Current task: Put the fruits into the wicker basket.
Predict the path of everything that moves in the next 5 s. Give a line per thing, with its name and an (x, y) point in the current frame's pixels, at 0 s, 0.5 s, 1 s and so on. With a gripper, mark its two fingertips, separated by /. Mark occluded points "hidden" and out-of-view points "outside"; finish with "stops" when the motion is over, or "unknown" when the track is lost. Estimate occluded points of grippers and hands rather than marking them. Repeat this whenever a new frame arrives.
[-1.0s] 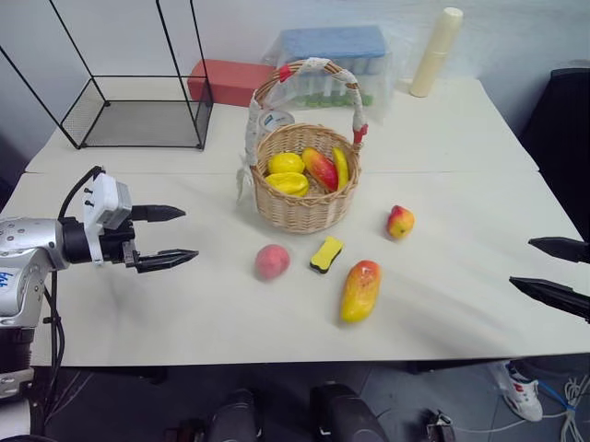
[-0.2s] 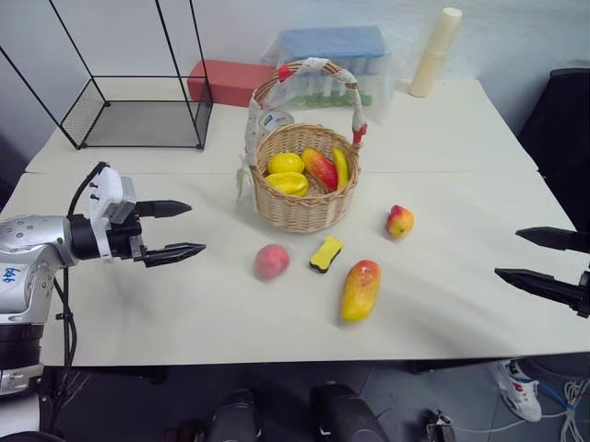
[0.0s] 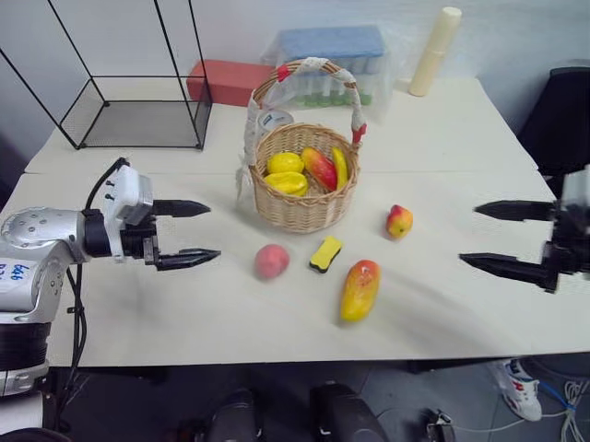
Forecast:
yellow and black eraser: (325, 254) (325, 254) (323, 252) (320, 251) (408, 209) (482, 275) (480, 281) (488, 285) hidden hidden (488, 285)
pink peach: (272, 262) (272, 262) (271, 261) (269, 261) (273, 261) (268, 261) (273, 261) (280, 261) (293, 198) (314, 166) (324, 192)
small red-yellow pear: (400, 222) hidden hidden (397, 220) (401, 222) (395, 219) (400, 221) (409, 224) stops
wicker basket: (305, 166) (302, 164) (302, 164) (301, 164) (307, 165) (299, 164) (305, 165) (315, 166) (319, 167) (314, 165) (313, 165)
left gripper: (211, 210)/(221, 252) (235, 227)/(240, 274) (239, 224)/(245, 272) (243, 222)/(250, 270) (277, 210)/(283, 263) (295, 209)/(297, 262) (260, 229)/(273, 266) (273, 243)/(293, 273) (284, 187)/(305, 208) (298, 149)/(320, 173) (300, 157)/(315, 194)
right gripper: (473, 209)/(458, 256) (320, 233)/(330, 258) (317, 238)/(325, 258) (314, 243)/(321, 258) (410, 200)/(401, 219) (485, 253)/(468, 275) (466, 224)/(447, 264) (434, 239)/(421, 283) (432, 219)/(414, 261) (430, 219)/(410, 264) (428, 235)/(407, 285)

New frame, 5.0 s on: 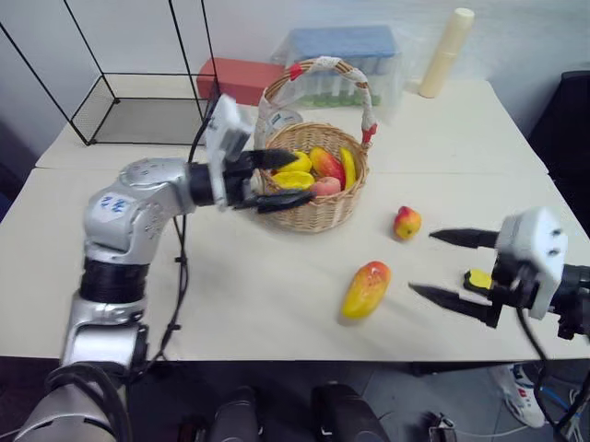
pink peach: (324, 192) (326, 192) (319, 191) (315, 191) (319, 189) (314, 186) (316, 186) (313, 185) (308, 184) stops
large yellow-red mango: (366, 290) (366, 290) (353, 270) (336, 199) (296, 171) (292, 179) (294, 179) (291, 179) (286, 179) stops
small red-yellow pear: (407, 223) (408, 223) (400, 222) (397, 220) (402, 220) (398, 218) (399, 219) (399, 204) (332, 145) (304, 157) (301, 159)
wicker basket: (313, 165) (314, 166) (306, 165) (302, 164) (305, 163) (301, 162) (303, 162) (301, 161) (295, 160) stops
left gripper: (300, 157)/(315, 194) (275, 233)/(270, 280) (277, 223)/(275, 271) (273, 200)/(278, 244) (269, 186)/(279, 229) (276, 184)/(286, 227) (291, 179)/(301, 225) (277, 174)/(289, 218) (268, 168)/(282, 211) (267, 165)/(282, 208) (266, 161)/(282, 204)
right gripper: (428, 235)/(407, 285) (380, 267)/(388, 314) (360, 250)/(366, 286) (355, 185)/(348, 218) (331, 135)/(315, 183) (459, 178)/(419, 200) (416, 200)/(383, 211) (411, 192)/(382, 199) (347, 132)/(314, 144) (343, 125)/(309, 138) (363, 123)/(331, 129)

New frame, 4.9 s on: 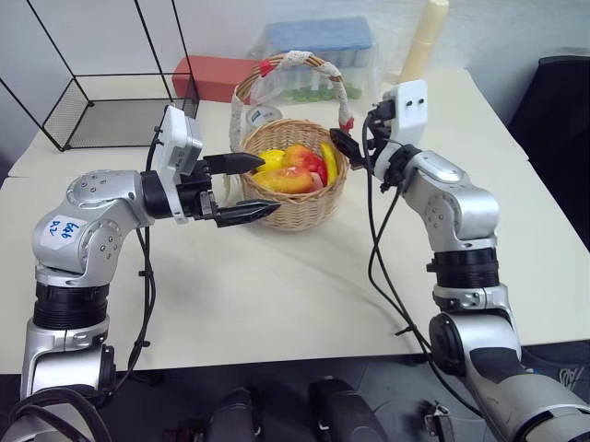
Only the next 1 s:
pink peach: (307, 184) (308, 183) (420, 180)
large yellow-red mango: (283, 180) (282, 177) (393, 170)
small red-yellow pear: (300, 159) (304, 159) (420, 154)
wicker basket: (292, 160) (295, 159) (415, 152)
left gripper: (265, 161)/(281, 204) (266, 161)/(283, 204) (277, 163)/(292, 206)
right gripper: (367, 122)/(330, 129) (348, 128)/(334, 128) (480, 128)/(470, 128)

